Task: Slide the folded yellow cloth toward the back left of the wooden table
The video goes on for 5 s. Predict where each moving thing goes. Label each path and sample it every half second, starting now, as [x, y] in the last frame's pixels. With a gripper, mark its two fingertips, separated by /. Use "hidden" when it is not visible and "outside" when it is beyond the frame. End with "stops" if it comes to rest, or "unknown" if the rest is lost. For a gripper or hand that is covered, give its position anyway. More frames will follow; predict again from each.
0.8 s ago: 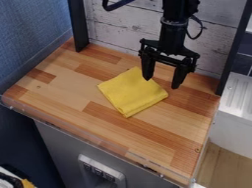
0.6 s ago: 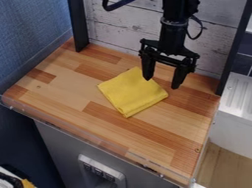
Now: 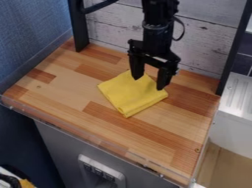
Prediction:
folded yellow cloth: [132, 92] [132, 92] [132, 92] [132, 92] [132, 92] [127, 89] [117, 82] [109, 79] [108, 80] [106, 81] [106, 81]
black robot gripper: [136, 79]/[159, 90] [131, 83]/[150, 94] [132, 86]/[140, 91] [133, 90]/[136, 92] [132, 94]/[135, 95] [123, 91]/[126, 93] [112, 84]/[115, 85] [105, 79]/[110, 80] [110, 64]/[124, 67] [115, 49]/[138, 54] [125, 30]/[151, 36]

